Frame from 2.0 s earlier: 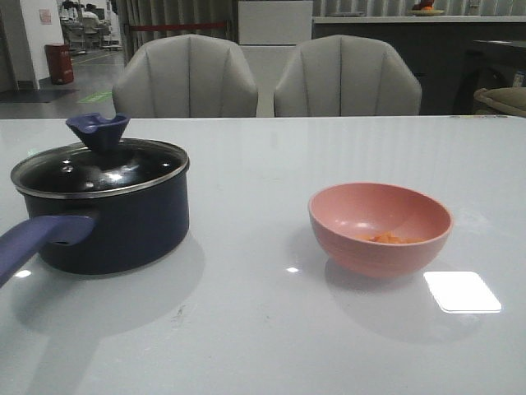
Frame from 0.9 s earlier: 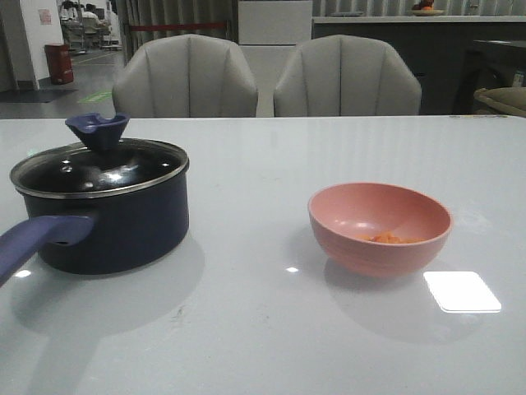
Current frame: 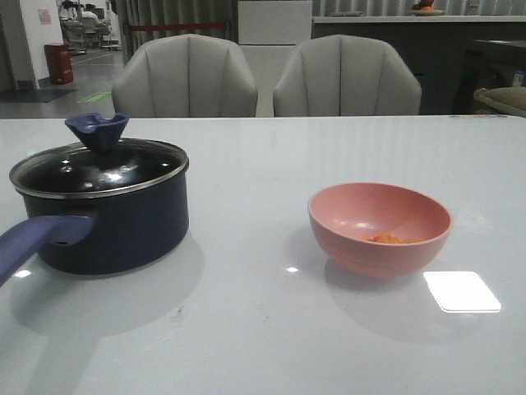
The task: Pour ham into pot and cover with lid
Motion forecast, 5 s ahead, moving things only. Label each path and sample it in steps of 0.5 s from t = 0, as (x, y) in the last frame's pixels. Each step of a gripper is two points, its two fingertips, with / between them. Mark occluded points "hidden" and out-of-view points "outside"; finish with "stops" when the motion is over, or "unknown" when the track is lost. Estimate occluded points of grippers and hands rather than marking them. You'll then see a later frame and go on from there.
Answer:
glass lid with blue knob: (99, 163) (99, 163) (99, 163) (99, 163) (98, 161) (97, 159) (70, 116) hidden (0, 225) (0, 225) hidden
left gripper: outside outside (2, 48)/(84, 44) (43, 81)/(126, 84) (57, 104)/(136, 108) (62, 124)/(136, 127) (32, 92)/(106, 99) outside outside outside outside

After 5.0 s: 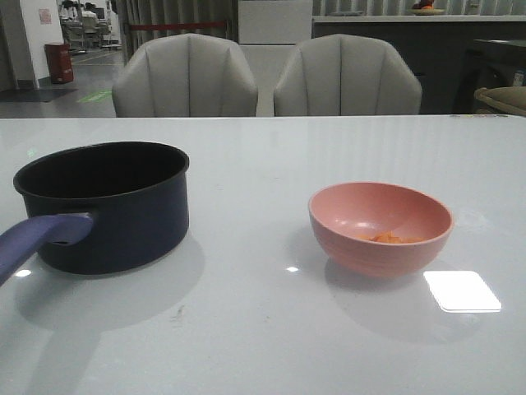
pink bowl: (381, 228) (381, 228) (381, 228) (381, 228) (381, 228) (381, 228) (381, 228) (381, 228) (381, 228) (380, 227) (351, 204)
orange ham slices: (390, 240) (390, 240) (390, 240) (390, 240) (390, 240) (390, 240) (390, 240) (390, 240) (390, 240) (388, 239) (359, 217)
right gripper: outside outside outside outside outside outside outside outside (445, 165)/(512, 163) (415, 218)/(462, 214) (394, 200)/(422, 195)

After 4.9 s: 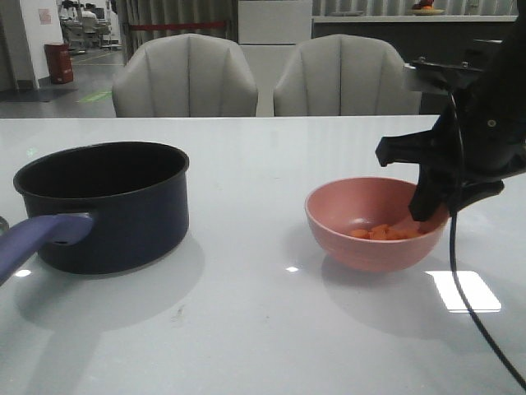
pink bowl: (377, 223) (236, 120) (144, 52) (107, 78) (90, 98) (153, 101) (262, 105) (357, 132) (368, 185) (370, 213) (370, 223)
orange ham slices: (384, 235) (247, 133) (153, 81) (129, 123) hidden hidden hidden hidden hidden hidden hidden
right gripper: (418, 219)/(447, 214) (284, 116)/(309, 111) (167, 39)/(192, 45) (120, 95)/(139, 106) (104, 134)/(121, 146) (172, 129)/(193, 137) (292, 114)/(317, 113) (395, 126)/(423, 117) (407, 127)/(448, 122) (412, 86)/(468, 85) outside

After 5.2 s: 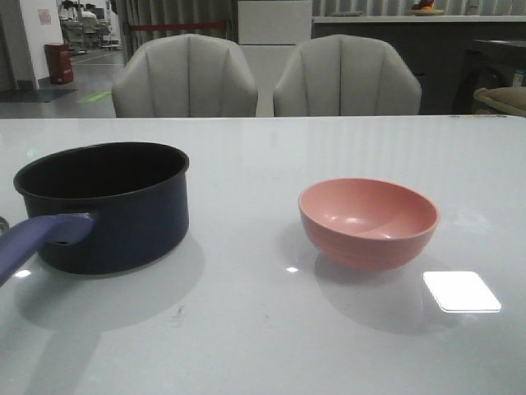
glass lid with blue knob: (2, 225) (2, 225) (2, 225) (2, 225) (2, 225) (2, 225) (3, 224) (4, 223) (6, 165) (28, 106) (74, 141)

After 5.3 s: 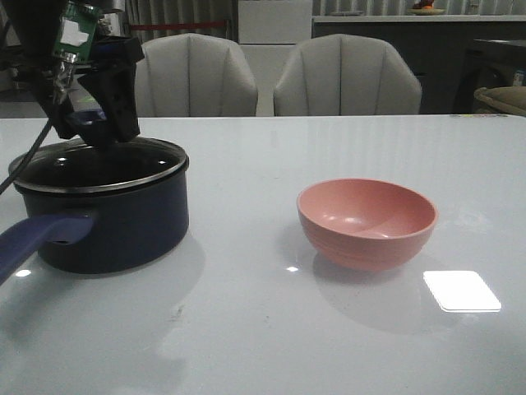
left gripper: (67, 137)/(128, 139) (70, 140)/(131, 142) (63, 121)/(131, 127) outside outside outside outside outside outside outside outside

